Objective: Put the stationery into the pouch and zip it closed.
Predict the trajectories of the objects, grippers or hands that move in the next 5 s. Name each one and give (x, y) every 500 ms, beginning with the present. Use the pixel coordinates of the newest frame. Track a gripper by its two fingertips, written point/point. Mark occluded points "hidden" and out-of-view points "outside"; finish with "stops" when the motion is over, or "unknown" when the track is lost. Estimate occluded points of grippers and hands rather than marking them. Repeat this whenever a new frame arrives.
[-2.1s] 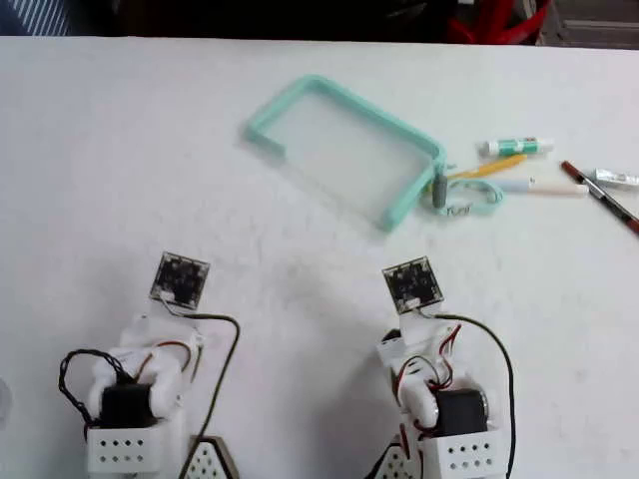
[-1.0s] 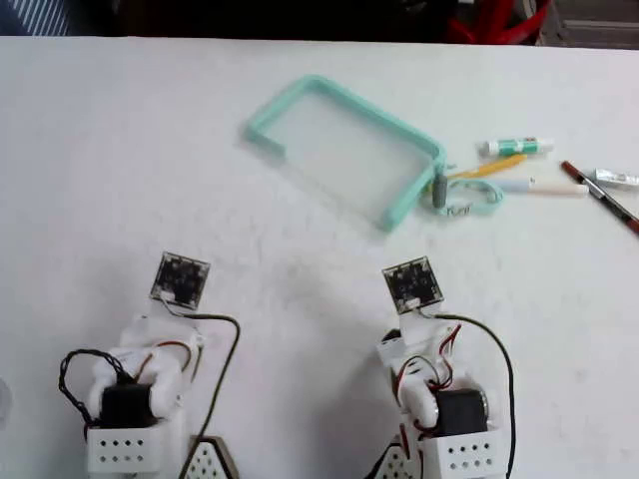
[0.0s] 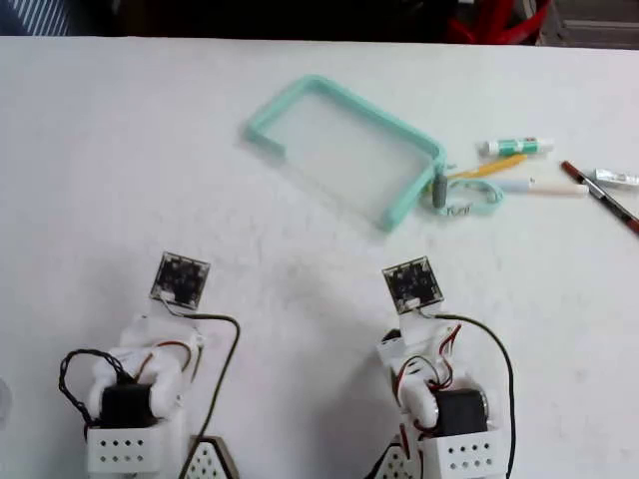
left gripper: (177, 323)/(187, 326) (164, 310)/(175, 313) (159, 285)/(171, 288) (167, 267)/(179, 272) (228, 282)/(238, 288) (248, 281)/(257, 287) (239, 270)/(249, 275) (231, 259)/(242, 262) (183, 207)/(196, 210) (196, 221)/(208, 225) (199, 233)/(211, 236)
right gripper: (393, 329)/(402, 326) (393, 329)/(402, 326) (393, 329)/(402, 326) (389, 328)/(398, 325) (368, 320)/(377, 317) (362, 317)/(371, 313) (366, 315)/(375, 312) (370, 314)/(379, 311) (370, 314)/(379, 311) (402, 284)/(412, 282) (428, 274)/(438, 274)

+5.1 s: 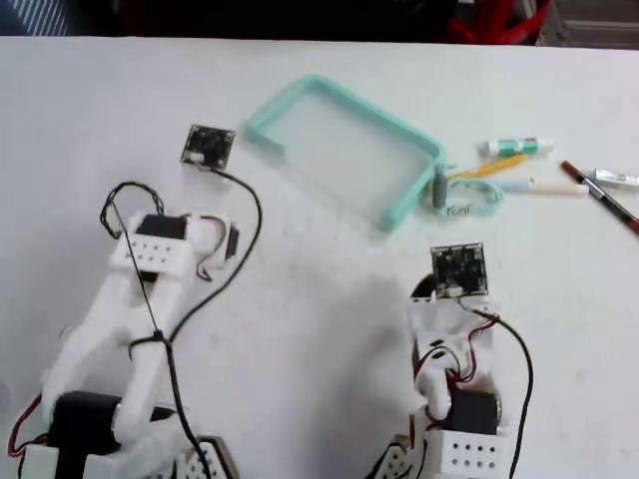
right gripper: (432, 273)/(442, 273) (433, 282)/(443, 281) (423, 292)/(437, 288) (407, 265)/(430, 257) (388, 229)/(422, 217) (387, 221)/(431, 213) (406, 223)/(451, 220) (409, 229)/(454, 226) (411, 222)/(456, 219) (415, 211)/(460, 208) (418, 200)/(463, 198)

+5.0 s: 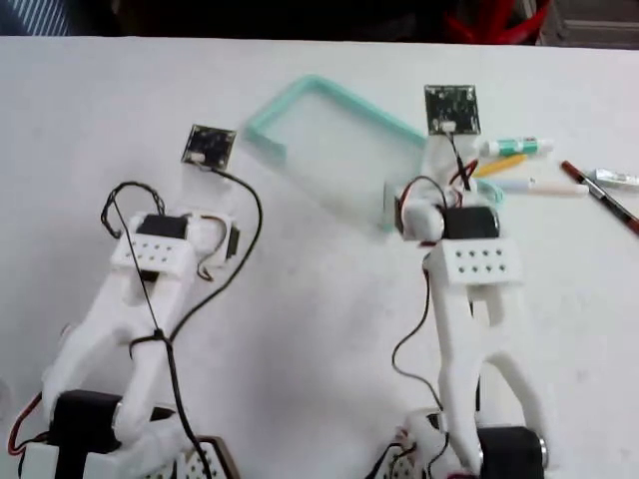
clear pouch with teal trim: (344, 153) (344, 153) (342, 150) (340, 145) (341, 142) (353, 149) (360, 162) (343, 181) (314, 189) (289, 188) (274, 188)
left gripper: (200, 236)/(212, 238) (200, 236)/(212, 238) (200, 236)/(212, 238) (199, 234)/(213, 237) (198, 232)/(222, 236) (197, 223)/(256, 237) (215, 205)/(277, 228) (257, 208)/(319, 241) (281, 211)/(335, 241) (274, 199)/(316, 221) (246, 186)/(270, 201)
right gripper: (418, 200)/(463, 198) (436, 181)/(474, 185) (437, 177)/(459, 182) (439, 167)/(453, 169) (440, 156)/(449, 156) (436, 154)/(446, 152) (414, 160)/(424, 156) (370, 176)/(380, 171) (320, 190)/(332, 184) (279, 200)/(294, 193) (282, 187)/(306, 178)

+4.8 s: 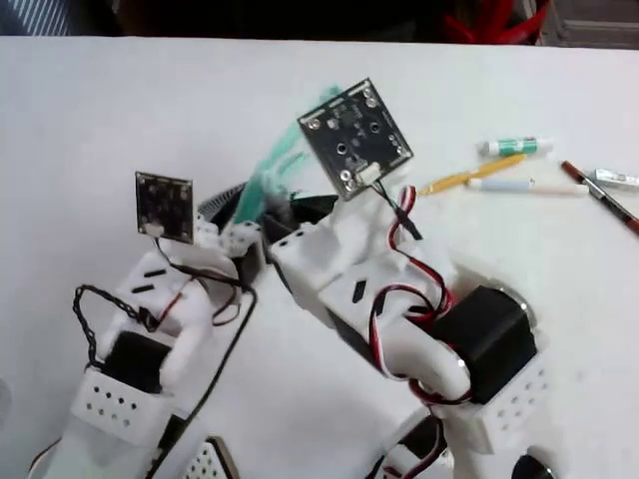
clear pouch with teal trim: (282, 188) (262, 188) (258, 188) (259, 188) (260, 191) (256, 201) (262, 214) (248, 226) (214, 235) (256, 203) (287, 207)
left gripper: (250, 183)/(281, 203) (240, 192)/(255, 199) (238, 195)/(250, 200) (239, 199)/(266, 213) (238, 205)/(283, 228) (231, 208)/(268, 223) (245, 219)/(282, 234) (254, 225)/(294, 242) (252, 222)/(290, 241) (228, 210)/(272, 221) (219, 207)/(261, 226)
right gripper: (268, 209)/(288, 200) (303, 154)/(333, 146) (276, 189)/(308, 170) (262, 200)/(285, 182) (265, 189)/(275, 181) (256, 214)/(265, 205) (253, 203)/(262, 195) (252, 195)/(261, 187) (250, 205)/(259, 196) (298, 186)/(305, 178) (271, 251)/(273, 240)

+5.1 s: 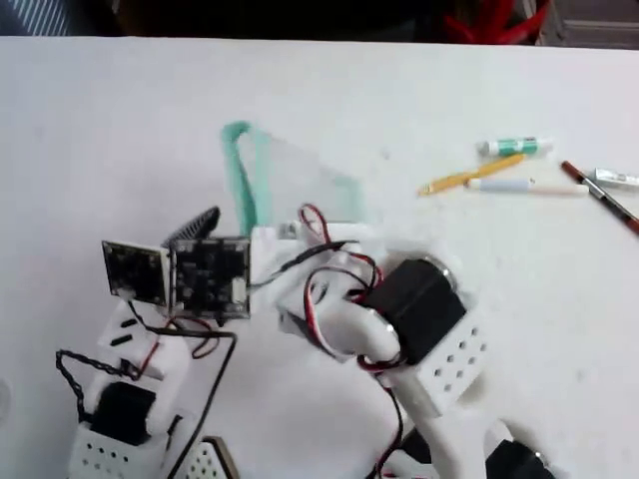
clear pouch with teal trim: (292, 210) (289, 211) (286, 213) (276, 205) (261, 189) stops
pastel blue and pink pen: (527, 187) (527, 187) (527, 187) (527, 187) (527, 187) (527, 187) (527, 187) (527, 188) (525, 194) (517, 200) (508, 205)
left gripper: (219, 207)/(260, 229) (220, 212)/(267, 233) (222, 217)/(274, 237) (226, 217)/(265, 230) (230, 211)/(244, 215) (229, 209)/(243, 212) (230, 208)/(243, 212) stops
right gripper: (262, 268)/(263, 257) (261, 253)/(265, 242) (260, 237)/(267, 228) (265, 229)/(277, 216) (299, 239)/(317, 219) (399, 232)/(422, 216) (553, 188)/(582, 183) (590, 202)/(615, 195) (594, 207)/(606, 201) outside outside

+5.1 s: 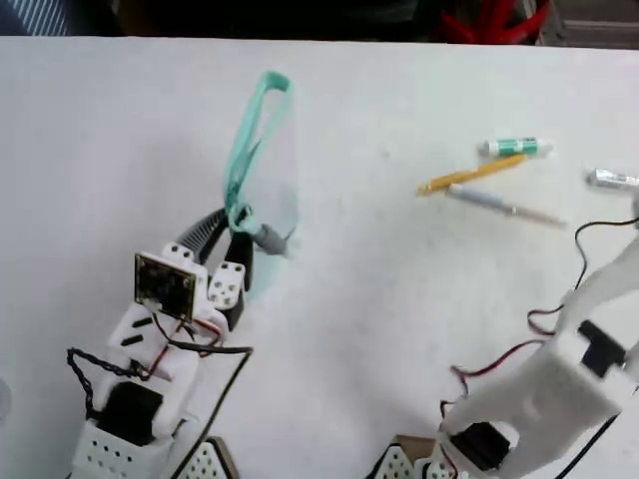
clear pouch with teal trim: (263, 186) (263, 186) (279, 194) (285, 195) (292, 197) stops
red and black pen: hidden hidden (495, 197) (442, 180) (389, 163) (371, 179) (386, 186) stops
left gripper: (234, 207)/(246, 212) (234, 207)/(246, 212) (255, 217)/(267, 224) (260, 220)/(272, 227) (266, 223)/(277, 231) stops
right gripper: outside (562, 246)/(573, 244) (490, 212)/(501, 211) (438, 193)/(449, 191) (386, 175)/(397, 172) (369, 191)/(380, 187) (382, 198)/(394, 195) stops

